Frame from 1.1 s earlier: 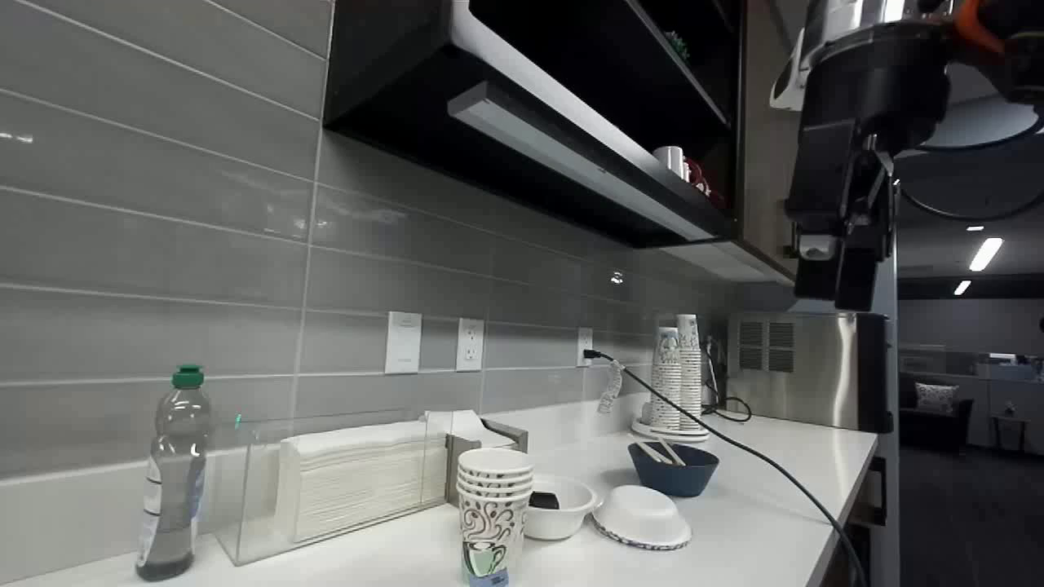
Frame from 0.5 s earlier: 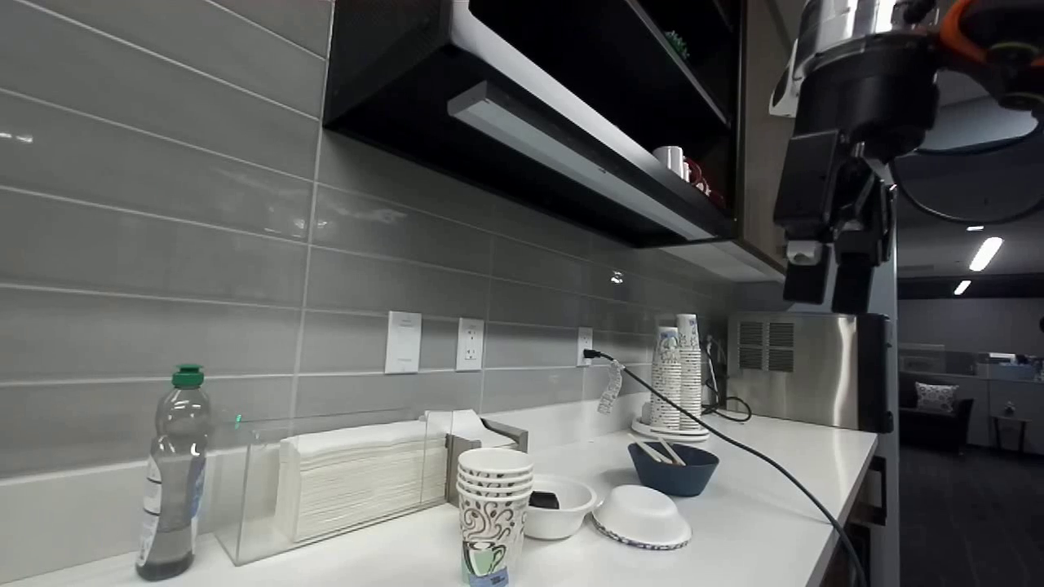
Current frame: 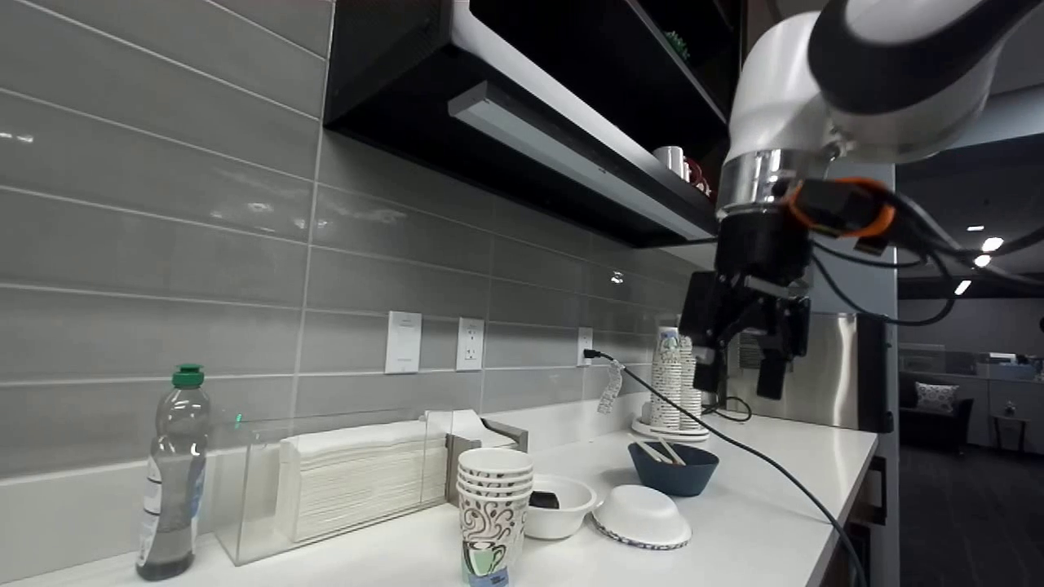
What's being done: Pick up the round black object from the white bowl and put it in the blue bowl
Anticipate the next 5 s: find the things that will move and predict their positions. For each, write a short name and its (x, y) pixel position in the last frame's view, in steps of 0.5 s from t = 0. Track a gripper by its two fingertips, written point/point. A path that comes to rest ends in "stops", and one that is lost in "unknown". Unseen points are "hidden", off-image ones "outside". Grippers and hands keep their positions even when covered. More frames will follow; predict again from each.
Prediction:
round black object: (543, 505) (543, 505) (543, 505) (543, 505) (543, 505) (545, 505) (547, 505) (548, 505) (547, 499) (582, 438) (625, 411)
gripper: (765, 399)/(704, 392) (728, 464)/(668, 461) (663, 455)/(606, 451) (575, 467)/(528, 476) (544, 466)/(505, 481) (547, 482)/(510, 495) (553, 477)/(515, 487) (550, 489)/(528, 495) (541, 491)/(539, 492) (569, 419)/(567, 419) (638, 397)/(636, 397)

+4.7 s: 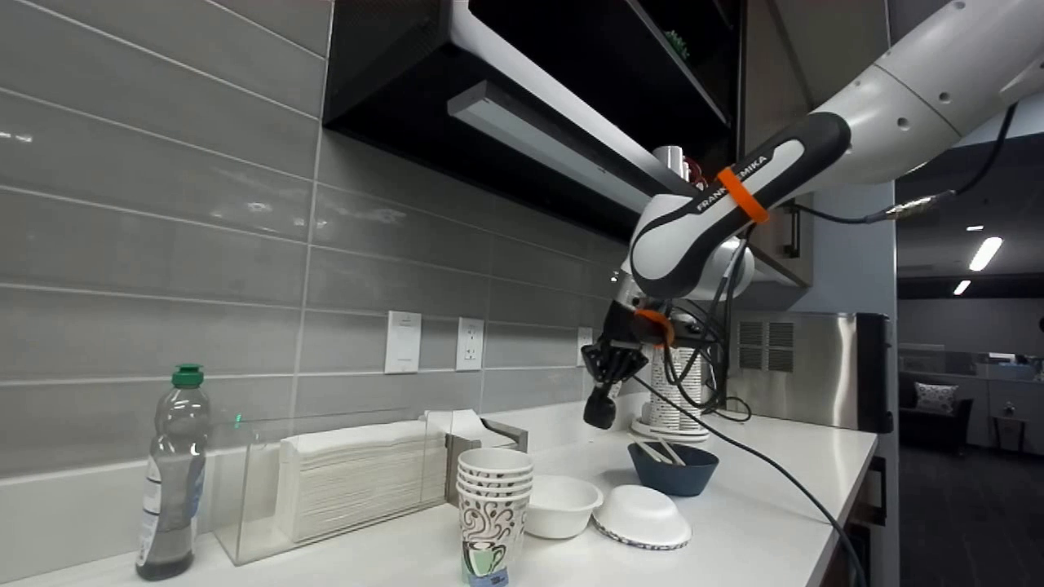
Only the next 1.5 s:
round black object: (599, 413) (638, 412) (666, 429) hidden
gripper: (597, 399)/(595, 399) (637, 398)/(635, 398) (669, 416)/(667, 415) (685, 410)/(663, 409)

